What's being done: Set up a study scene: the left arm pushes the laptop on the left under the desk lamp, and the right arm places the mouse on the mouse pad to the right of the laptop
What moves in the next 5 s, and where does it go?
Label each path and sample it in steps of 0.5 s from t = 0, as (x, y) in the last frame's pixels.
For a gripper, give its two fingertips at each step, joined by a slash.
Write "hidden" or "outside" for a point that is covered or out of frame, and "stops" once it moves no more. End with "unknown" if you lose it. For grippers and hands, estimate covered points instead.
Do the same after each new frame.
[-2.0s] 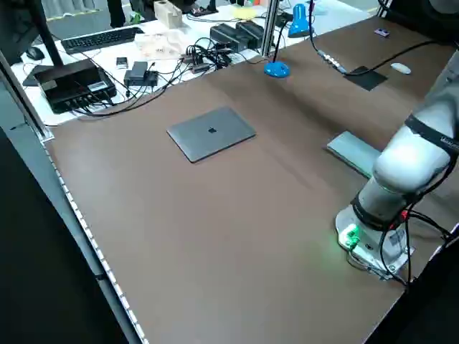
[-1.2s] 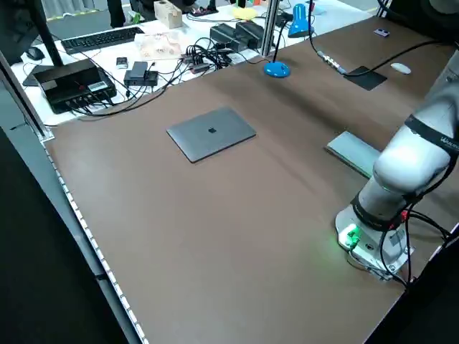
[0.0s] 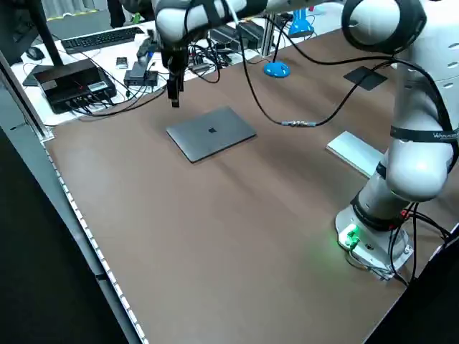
gray closed laptop: (212, 133) (212, 133) (212, 133) (212, 133) (212, 133) (214, 132) (219, 128) (224, 124) (232, 119) (241, 114) (251, 108)
left gripper: (174, 106)/(177, 107) (175, 127)/(178, 129) (175, 146)/(178, 148) (177, 151)/(180, 152) (178, 155)/(180, 157) (181, 156)/(184, 157) (189, 151)/(192, 153) (197, 147)/(200, 148) (207, 141)/(210, 143) (218, 135)/(221, 136) (229, 129)/(232, 130)
right gripper: outside outside (394, 53)/(409, 48) (394, 62)/(408, 56) (395, 68)/(407, 62) (395, 70)/(406, 65) (395, 68)/(405, 64) (395, 67)/(404, 63) (392, 66)/(401, 61) (387, 64)/(396, 59) (382, 62)/(391, 58)

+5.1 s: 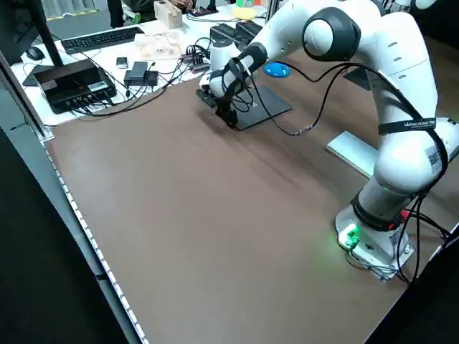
gray closed laptop: (254, 107) (266, 103) (278, 98) (291, 95) (305, 92) (314, 90) (319, 89) stops
white computer mouse: hidden hidden (374, 69) (372, 70) (368, 72) stops
left gripper: (232, 127)/(235, 128) (245, 122)/(247, 123) (257, 117)/(260, 118) (272, 113)/(275, 114) (289, 110)/(292, 112) (302, 108)/(305, 110) (313, 107)/(316, 109) (311, 106)/(314, 108) (296, 100)/(299, 101) (275, 91)/(278, 92) (254, 82)/(257, 83)
right gripper: (381, 62)/(389, 57) (376, 65)/(385, 61) (371, 69)/(380, 65) (367, 72)/(376, 68) (363, 74)/(373, 70) (361, 75)/(371, 71) (360, 76)/(371, 72) (358, 75)/(372, 71) (369, 68)/(383, 63) (385, 58)/(399, 53) (402, 48)/(415, 43)

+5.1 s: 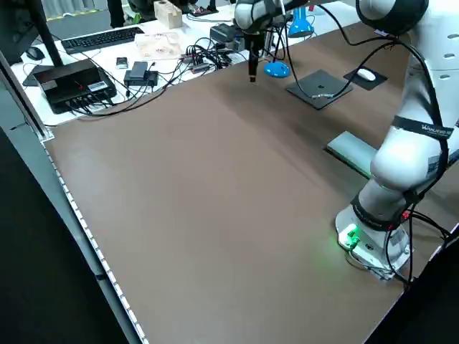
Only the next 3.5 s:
left gripper: (251, 81)/(254, 82) (247, 59)/(250, 60) (243, 38)/(246, 39) (241, 22)/(244, 23) outside outside outside outside

